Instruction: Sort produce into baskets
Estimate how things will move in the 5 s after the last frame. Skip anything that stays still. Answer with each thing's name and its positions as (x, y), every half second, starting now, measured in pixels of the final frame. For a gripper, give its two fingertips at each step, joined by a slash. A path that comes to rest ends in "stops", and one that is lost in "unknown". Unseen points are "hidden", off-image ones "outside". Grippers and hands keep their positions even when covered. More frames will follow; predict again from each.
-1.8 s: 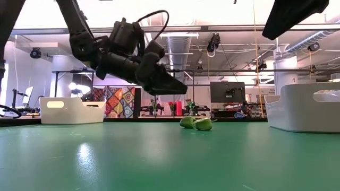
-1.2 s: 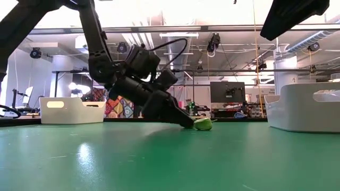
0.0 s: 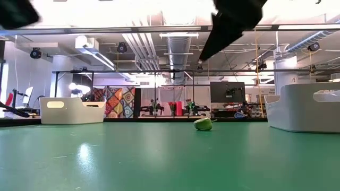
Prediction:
small green vegetable: (203, 124) (203, 124) (203, 124) (203, 124) (201, 124) (192, 124) (179, 125) (175, 125) (177, 124) (178, 123) (147, 100)
robot's left gripper: outside outside outside outside (46, 9)/outside (117, 73)/(115, 68) (143, 103)/(146, 104) (166, 120)/(172, 126) (183, 128)/(189, 135) (171, 125)/(175, 131) (174, 120)/(176, 121)
robot's right gripper: (202, 61)/(203, 60) (207, 92)/(207, 91) (208, 91)/(209, 91) (211, 92)/(211, 91) (211, 122)/(212, 120) (206, 132)/(207, 130) (174, 122)/(175, 121) (208, 118)/(208, 117) (227, 118)/(226, 118) (237, 120)/(236, 119) (237, 120)/(236, 119)

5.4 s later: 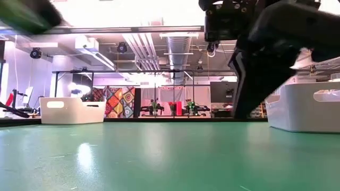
white plastic basket: (305, 108) (305, 108) (305, 108) (305, 108) (305, 108) (300, 109) (292, 110) (297, 109) (300, 109) stops
robot's left gripper: (35, 33)/(20, 21) outside outside outside (81, 34)/(81, 36) (83, 37)/(83, 41) (97, 13)/(101, 19) (105, 13)/(106, 15) (97, 17)/(95, 15) outside outside
robot's right gripper: (238, 121)/(237, 120) (221, 114)/(221, 113) (228, 79)/(227, 78) (281, 73)/(282, 71) (289, 86)/(289, 86) (267, 107)/(267, 107) (248, 103)/(248, 103) (311, 104)/(311, 104) (238, 51)/(238, 51) (204, 39)/(204, 39) (202, 18)/(202, 18)

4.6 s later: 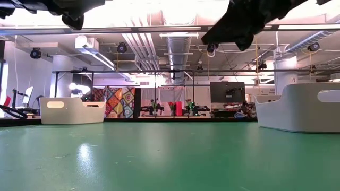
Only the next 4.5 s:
robot's left gripper: (103, 1)/outside outside (110, 35)/(109, 34) (94, 54)/(93, 53) (87, 52)/(85, 51) stops
robot's right gripper: (202, 41)/(202, 41) (210, 32)/(210, 32) (250, 49)/(250, 49) (271, 45)/(270, 45) (276, 49)/(276, 49) (274, 53)/(274, 54) stops

